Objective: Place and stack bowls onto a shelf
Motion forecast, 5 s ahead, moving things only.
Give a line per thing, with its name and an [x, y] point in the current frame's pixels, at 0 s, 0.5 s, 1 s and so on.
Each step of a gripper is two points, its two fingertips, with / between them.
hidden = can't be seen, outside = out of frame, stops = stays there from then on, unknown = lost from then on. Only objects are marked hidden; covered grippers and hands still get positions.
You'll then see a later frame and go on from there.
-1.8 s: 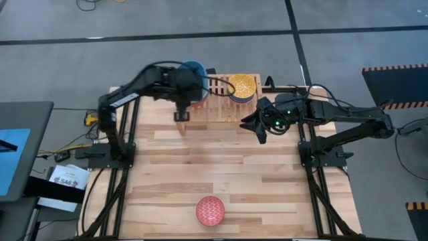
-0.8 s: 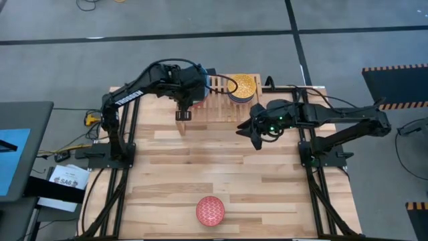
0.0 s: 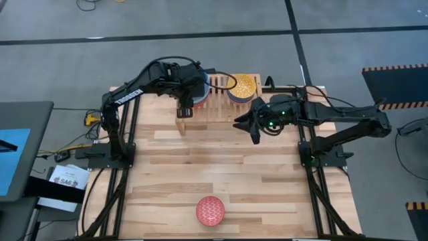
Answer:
robot's left gripper: [192, 92]/[192, 101] [197, 80]/[200, 89] [201, 83]/[205, 89] [200, 83]/[200, 83] [208, 88]/[208, 88] [201, 86]/[201, 86] [198, 91]/[198, 91] [198, 81]/[198, 81] [185, 98]/[185, 98] [179, 96]/[179, 96] [180, 97]/[180, 97]
robot's right gripper: [233, 125]/[235, 120] [234, 124]/[235, 119] [234, 124]/[235, 119] [234, 120]/[235, 115] [234, 121]/[236, 116] [234, 121]/[236, 116] [234, 120]/[236, 116] [231, 107]/[232, 102] [231, 105]/[233, 100] [228, 137]/[227, 131] [222, 200]/[224, 195]

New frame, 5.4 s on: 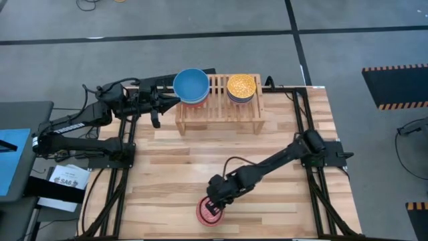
red patterned bowl: [210, 211] [211, 210] [212, 210] [212, 211] [211, 212] [214, 215] [233, 198] [256, 171] [270, 146] [261, 114] [250, 91]
robot's left gripper: [180, 99]/[180, 99] [181, 99]/[181, 99] [181, 100]/[181, 100] [181, 100]/[181, 100] [180, 99]/[180, 99] [180, 99]/[180, 99] [180, 99]/[180, 99] [182, 101]/[182, 101] [208, 114]/[208, 114] [201, 109]/[201, 109] [202, 110]/[202, 110]
robot's right gripper: [216, 208]/[220, 204] [213, 212]/[217, 208] [220, 205]/[224, 202] [221, 207]/[226, 203] [220, 205]/[224, 202] [219, 208]/[221, 207] [234, 192]/[235, 191] [264, 161]/[265, 160] [274, 143]/[274, 142] [264, 110]/[264, 110] [252, 77]/[253, 77]

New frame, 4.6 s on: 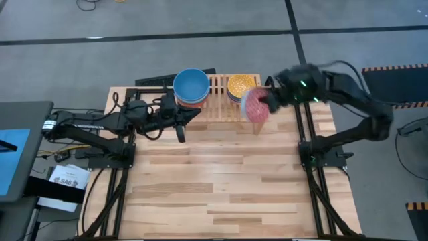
red patterned bowl: [255, 105] [249, 87] [245, 82] [244, 83] stops
robot's left gripper: [201, 110]/[201, 110] [202, 110]/[202, 110] [202, 111]/[202, 111] [201, 111]/[201, 111] [201, 111]/[201, 111] [201, 109]/[201, 109] [199, 107]/[199, 107] [192, 101]/[192, 101] stops
robot's right gripper: [260, 100]/[260, 99] [253, 80]/[254, 80] [251, 83]/[252, 83] [249, 84]/[253, 84] [250, 82]/[257, 81] [245, 75]/[251, 74] [261, 74]/[264, 72] [268, 85]/[268, 85] [252, 77]/[252, 77] [257, 73]/[257, 73] [253, 75]/[253, 75]

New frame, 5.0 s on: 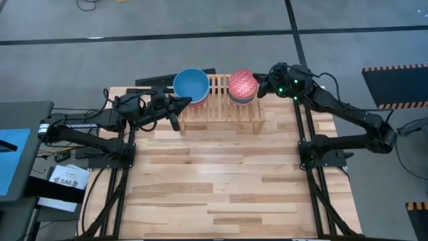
robot's right gripper: [253, 75]/[253, 75] [254, 75]/[254, 75] [237, 84]/[237, 84] [227, 75]/[227, 75] [231, 75]/[231, 75] [253, 97]/[253, 97] [254, 97]/[254, 97] [253, 95]/[253, 95] [249, 98]/[249, 98] [250, 100]/[250, 100] [264, 91]/[264, 91]

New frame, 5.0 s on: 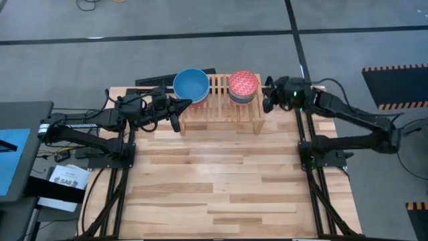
robot's left gripper: [192, 100]/[192, 100] [192, 100]/[192, 100] [192, 102]/[192, 102] [192, 102]/[192, 102] [192, 102]/[192, 102] [192, 102]/[192, 102] [186, 91]/[186, 91] stops
robot's right gripper: [264, 91]/[264, 91] [260, 78]/[260, 78] [252, 77]/[252, 77] [249, 76]/[249, 76] [248, 77]/[248, 77] [251, 70]/[251, 70] [253, 53]/[253, 53] [238, 74]/[238, 74] [238, 109]/[238, 109] [246, 67]/[246, 67] [253, 63]/[253, 63]

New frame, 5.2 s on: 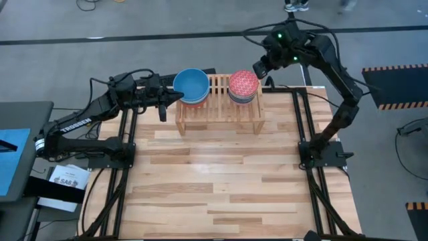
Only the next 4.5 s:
robot's left gripper: [184, 94]/[184, 94] [185, 95]/[185, 95] [190, 100]/[190, 100] [190, 104]/[190, 104] [190, 101]/[190, 101] [189, 98]/[189, 98] stops
robot's right gripper: [255, 65]/[255, 65] [267, 77]/[267, 77] [273, 85]/[274, 85] [266, 75]/[266, 75] [247, 69]/[247, 69] [252, 69]/[252, 69] [254, 77]/[254, 77] [260, 81]/[260, 81] [256, 85]/[256, 85] [253, 87]/[253, 87]

